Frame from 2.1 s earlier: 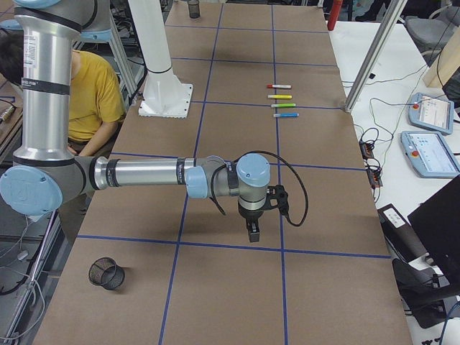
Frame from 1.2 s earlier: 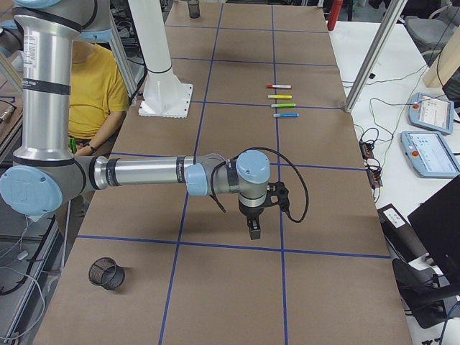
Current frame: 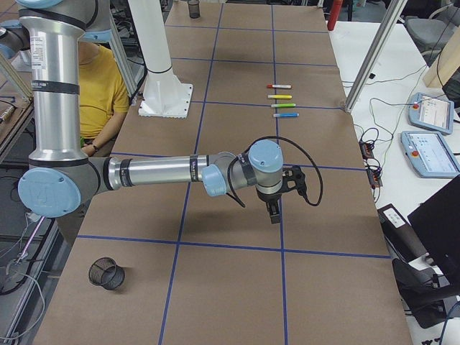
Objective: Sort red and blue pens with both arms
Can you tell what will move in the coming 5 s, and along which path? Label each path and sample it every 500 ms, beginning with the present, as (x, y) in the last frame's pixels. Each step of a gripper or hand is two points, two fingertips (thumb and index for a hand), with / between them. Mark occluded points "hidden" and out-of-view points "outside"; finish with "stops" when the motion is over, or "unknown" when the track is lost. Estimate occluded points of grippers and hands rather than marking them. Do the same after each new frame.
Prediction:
right gripper: (276, 223)/(276, 218) (279, 217)/(279, 212) stops
left gripper: outside outside (266, 48)/(266, 44) (266, 69)/(266, 65) (269, 79)/(269, 75) (271, 87)/(271, 82) stops

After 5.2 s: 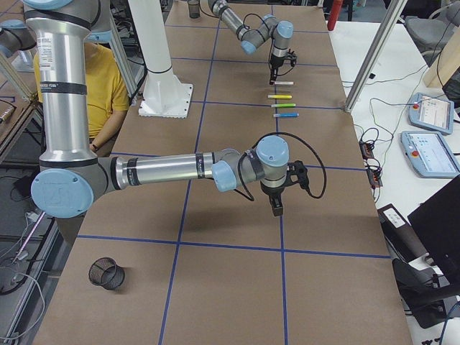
white pen with red cap: (282, 83) (279, 70) (266, 47) (252, 23) (241, 2) hidden hidden hidden hidden hidden hidden
right gripper: (278, 215)/(278, 211) (277, 215)/(277, 211) (277, 216)/(277, 211) (276, 216)/(276, 212) (276, 217)/(276, 213) (274, 218)/(274, 214) (273, 219)/(273, 215) (271, 220)/(271, 216) (268, 222)/(268, 217) stops
left gripper: (272, 84)/(272, 81) (269, 71)/(270, 68) outside outside outside outside outside outside outside outside outside

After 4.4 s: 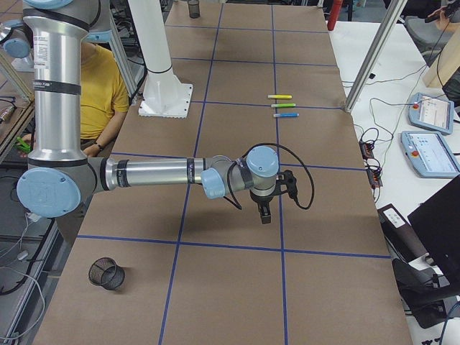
hand on the left: (26, 137)/(22, 140) (26, 136)/(22, 139) (26, 135)/(22, 139) outside outside (107, 149)/(105, 157) (105, 150)/(103, 157) (102, 151)/(99, 158) stops

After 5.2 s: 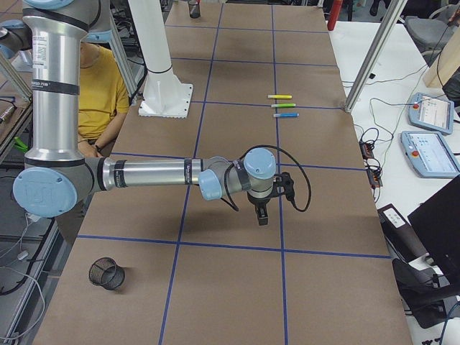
right gripper: (263, 224)/(263, 220) (266, 222)/(266, 218) (272, 214)/(272, 210) (277, 195)/(277, 191) (280, 173)/(280, 169) (281, 143)/(281, 139) (282, 120)/(283, 115) (286, 110)/(285, 102) (289, 100)/(288, 89) (285, 106)/(283, 95) (282, 111)/(280, 101)

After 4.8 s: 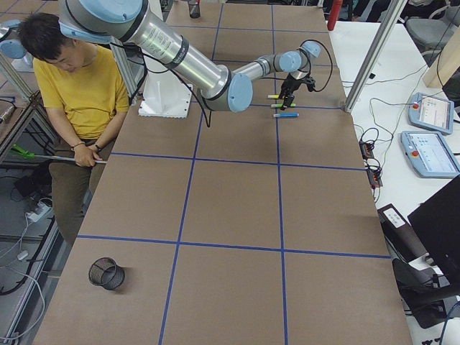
right gripper: (282, 110)/(280, 99) (280, 113)/(279, 104) (278, 116)/(277, 108) (279, 117)/(278, 111) (282, 117)/(282, 111) (282, 116)/(281, 112) (279, 116)/(278, 112) (276, 116)/(275, 113) stops

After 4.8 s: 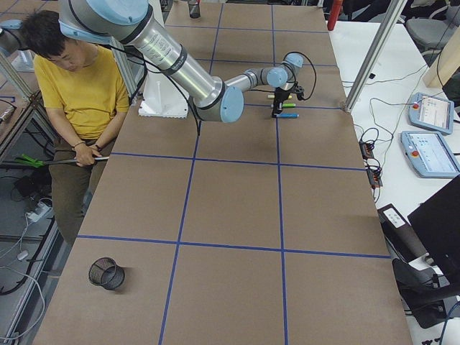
blue pen: (286, 115) (288, 119) (290, 122) (291, 132) (284, 162) (248, 193) (213, 225) (176, 253) (137, 262) (97, 270) (91, 270)
right gripper: (274, 117)/(274, 114) (275, 122)/(275, 119) (277, 127)/(276, 123) (278, 138)/(277, 135) (272, 170)/(268, 166) (237, 204)/(232, 200) (202, 238)/(196, 234) (167, 268)/(159, 264) (124, 275)/(118, 270) (81, 282)/(76, 276) (67, 284)/(63, 277)
hand on the left: (100, 155)/(93, 163) (100, 153)/(93, 162) (99, 152)/(93, 161) (99, 151)/(94, 159) (99, 149)/(94, 158) (97, 147)/(92, 155) (94, 145)/(91, 152) (92, 144)/(89, 150) (94, 145)/(91, 151) (96, 146)/(92, 152) (102, 150)/(96, 154)

